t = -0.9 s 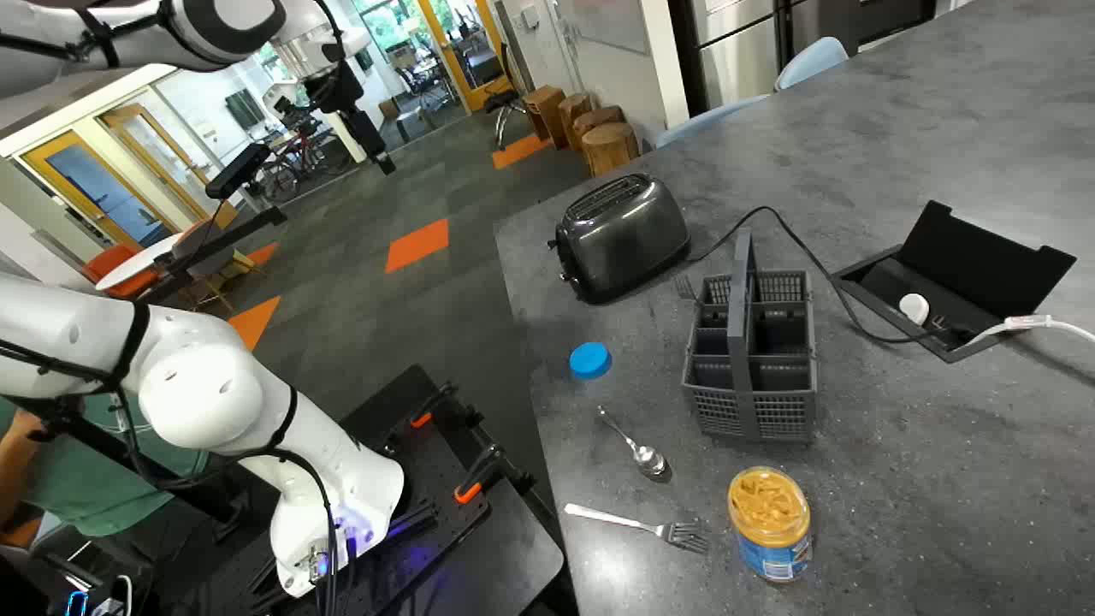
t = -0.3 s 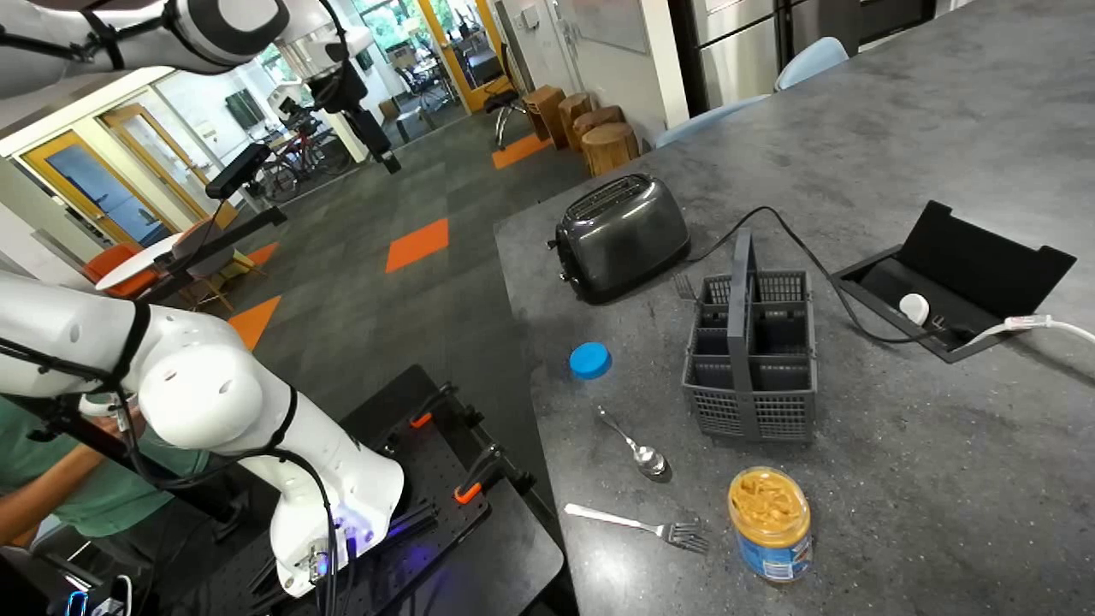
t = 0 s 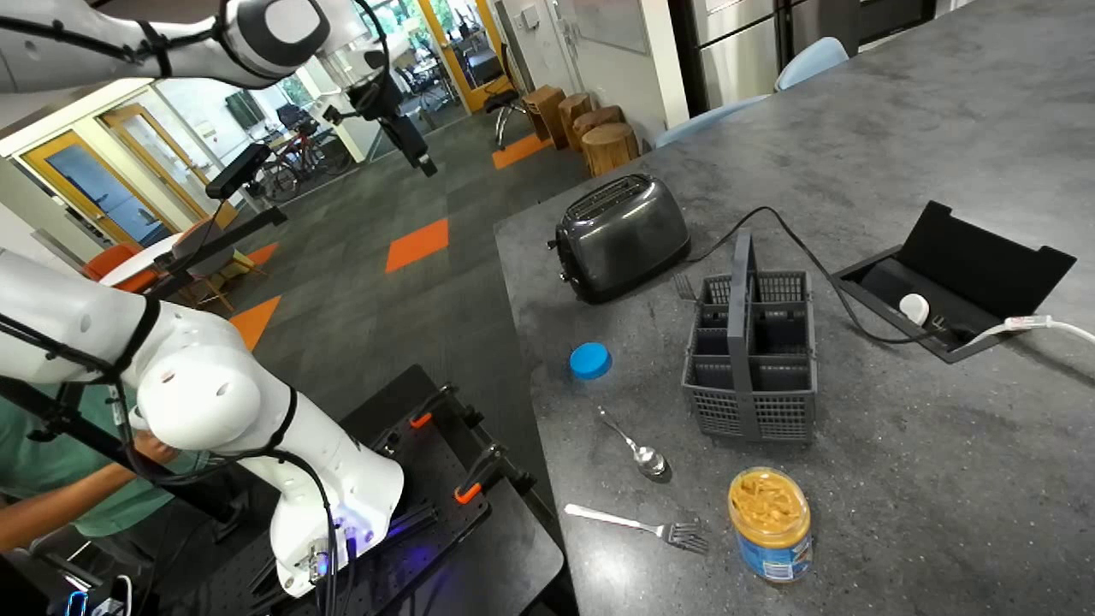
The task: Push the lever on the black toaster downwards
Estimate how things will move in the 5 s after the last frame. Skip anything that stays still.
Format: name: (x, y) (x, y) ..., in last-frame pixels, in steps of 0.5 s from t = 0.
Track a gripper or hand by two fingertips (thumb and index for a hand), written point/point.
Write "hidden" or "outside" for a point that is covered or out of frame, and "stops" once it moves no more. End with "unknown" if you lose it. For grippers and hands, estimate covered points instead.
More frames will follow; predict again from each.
human hand: (161, 429)/(181, 431) (181, 449)/(203, 454) (169, 477)/(188, 486) (120, 442)/(140, 443) (88, 419)/(108, 414) (94, 424)/(115, 420) (101, 428)/(123, 424) (112, 434)/(135, 430) (123, 441)/(147, 436) (132, 451)/(159, 450) (141, 463)/(170, 466)
gripper: (432, 173)/(418, 165) (492, 192)/(480, 185) (521, 205)/(519, 203) (531, 222)/(531, 222) (531, 225)/(531, 225) (539, 235)/(539, 235) (548, 239)/(548, 239) (549, 246)/(549, 246) (552, 251)/(552, 251) (558, 261)/(558, 261) (559, 262)/(559, 262)

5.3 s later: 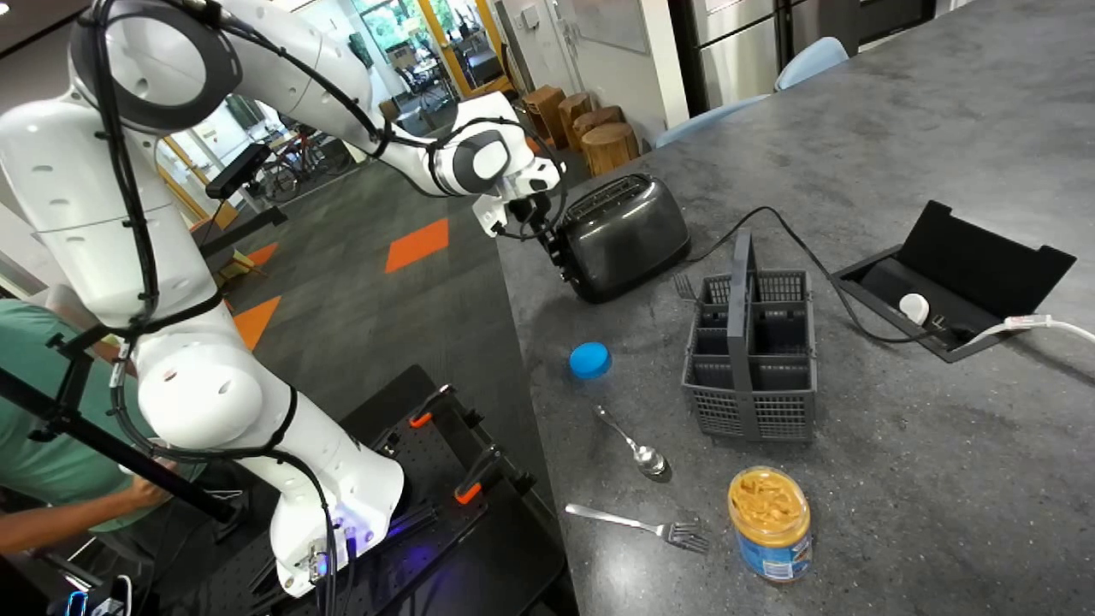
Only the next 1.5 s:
human hand: (145, 469)/(176, 474) (94, 448)/(126, 451) (36, 423)/(63, 421) outside
gripper: (560, 263)/(560, 263) (560, 262)/(560, 262) (553, 247)/(553, 247) (525, 227)/(524, 227)

